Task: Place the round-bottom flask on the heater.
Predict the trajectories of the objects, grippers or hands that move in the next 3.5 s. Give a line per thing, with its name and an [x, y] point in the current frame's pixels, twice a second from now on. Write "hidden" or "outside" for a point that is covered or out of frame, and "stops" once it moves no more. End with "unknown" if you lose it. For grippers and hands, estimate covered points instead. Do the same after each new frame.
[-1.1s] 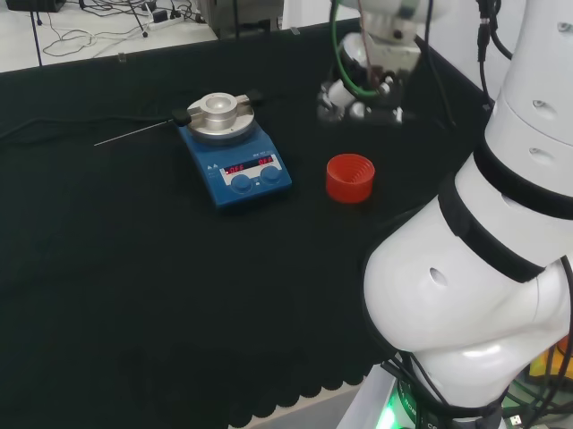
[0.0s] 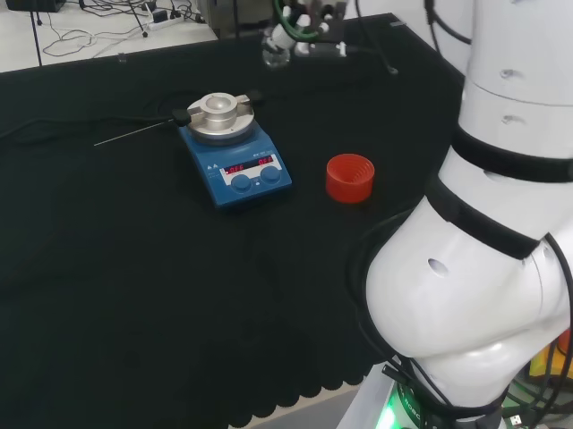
clear glass round-bottom flask: [276, 51] [231, 68] [220, 78] [218, 85] [218, 93] stops
robot's hand: [276, 40] [229, 58] [220, 70] [218, 80] [219, 85] [219, 86] [213, 82] [216, 73]

